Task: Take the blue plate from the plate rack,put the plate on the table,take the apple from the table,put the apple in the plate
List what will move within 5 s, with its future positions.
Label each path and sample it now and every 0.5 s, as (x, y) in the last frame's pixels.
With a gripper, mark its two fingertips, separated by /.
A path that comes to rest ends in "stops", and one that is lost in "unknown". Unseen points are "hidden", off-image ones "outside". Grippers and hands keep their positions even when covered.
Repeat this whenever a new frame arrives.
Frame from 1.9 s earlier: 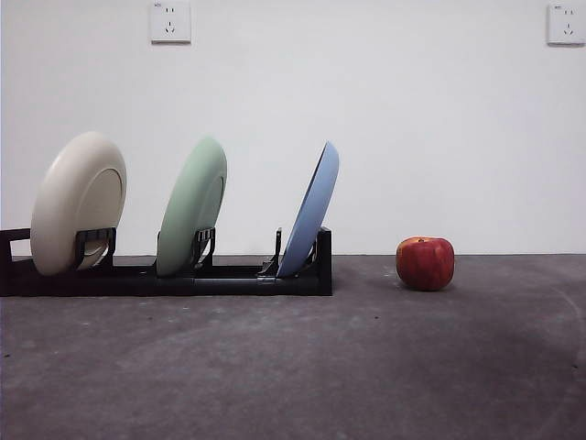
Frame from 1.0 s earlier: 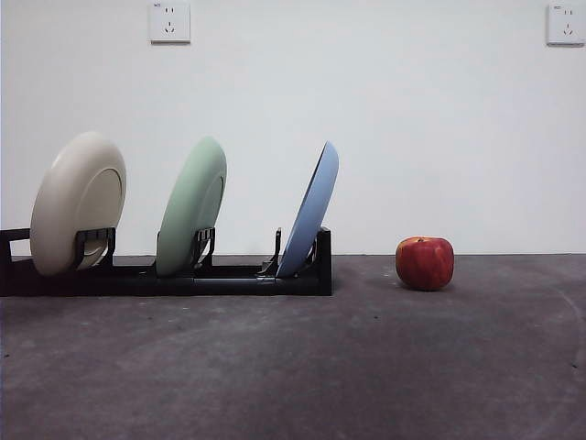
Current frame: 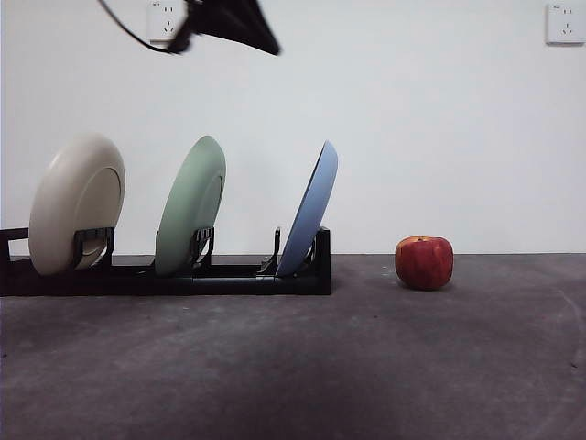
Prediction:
blue plate: (309, 210) (309, 210) (308, 210) (306, 199) (298, 148) (298, 63) (254, 23) (266, 66) (232, 226) (232, 304) (240, 347)
left gripper: (277, 54)/(280, 50) (310, 132)/(338, 114) (318, 156)/(344, 144) (330, 147)/(336, 147) (323, 93)/(329, 94) outside outside (318, 19)/(322, 25) (285, 223)/(288, 230) (275, 335)/(275, 344) (273, 381)/(267, 422)
right gripper: outside outside outside outside outside (580, 105)/(582, 110) (577, 102)/(580, 107) (578, 100)/(581, 106) (567, 90)/(570, 97) stops

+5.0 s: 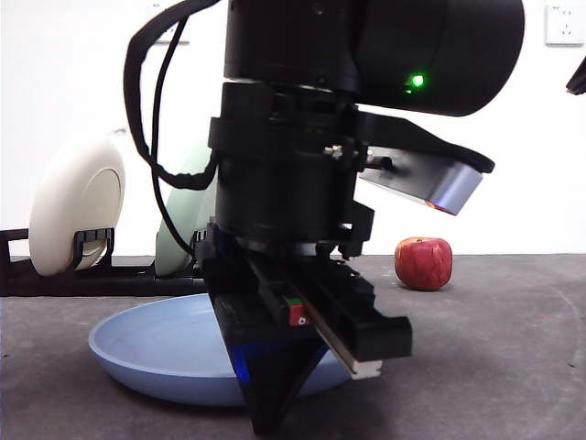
red apple: (425, 263) (425, 263) (425, 263) (425, 263) (425, 263) (429, 264) (408, 142) (272, 135) (279, 279) (274, 296) (270, 306)
left gripper: (271, 390)/(264, 433) (323, 176)/(346, 178) outside outside outside outside outside outside outside outside outside
right gripper: (566, 86)/(570, 93) (554, 79)/(558, 86) (496, 58)/(537, 89) (428, 152)/(497, 170) (397, 236)/(466, 245) (400, 265)/(459, 267) (376, 147)/(439, 144) (226, 137)/(315, 144) (229, 290)/(327, 280) (224, 298)/(327, 295) (211, 254)/(313, 262)

